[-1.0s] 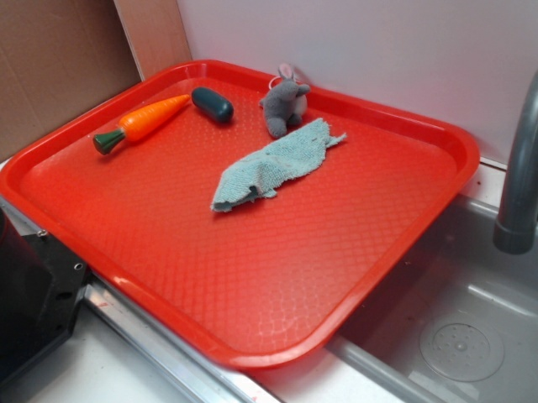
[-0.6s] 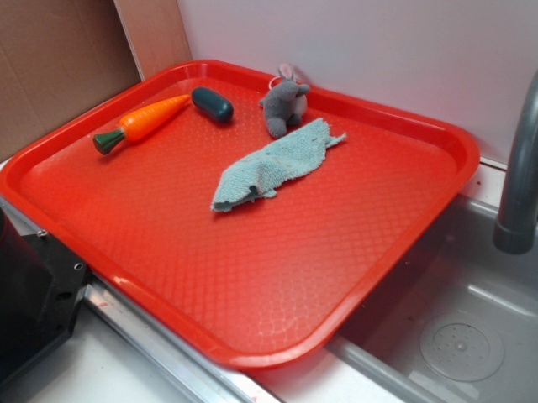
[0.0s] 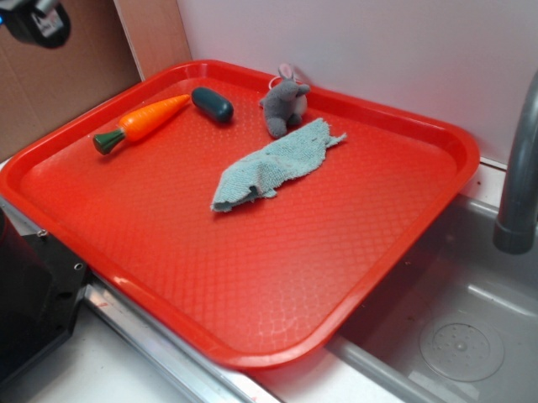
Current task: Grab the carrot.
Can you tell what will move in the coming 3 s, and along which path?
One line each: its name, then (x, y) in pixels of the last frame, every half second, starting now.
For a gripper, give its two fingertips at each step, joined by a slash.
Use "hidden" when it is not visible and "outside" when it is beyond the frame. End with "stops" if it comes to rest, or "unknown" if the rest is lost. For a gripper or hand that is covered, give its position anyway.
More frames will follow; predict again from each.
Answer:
orange toy carrot with green stem: (142, 122) (142, 122) (142, 122) (138, 121) (133, 114) (135, 91) (141, 65)
robot's right gripper: outside/(52, 37) (60, 64)/(116, 72) (106, 92)/(156, 102) (118, 118)/(160, 124) (126, 121)/(155, 125) (124, 91)/(158, 99) (142, 74)/(175, 80)

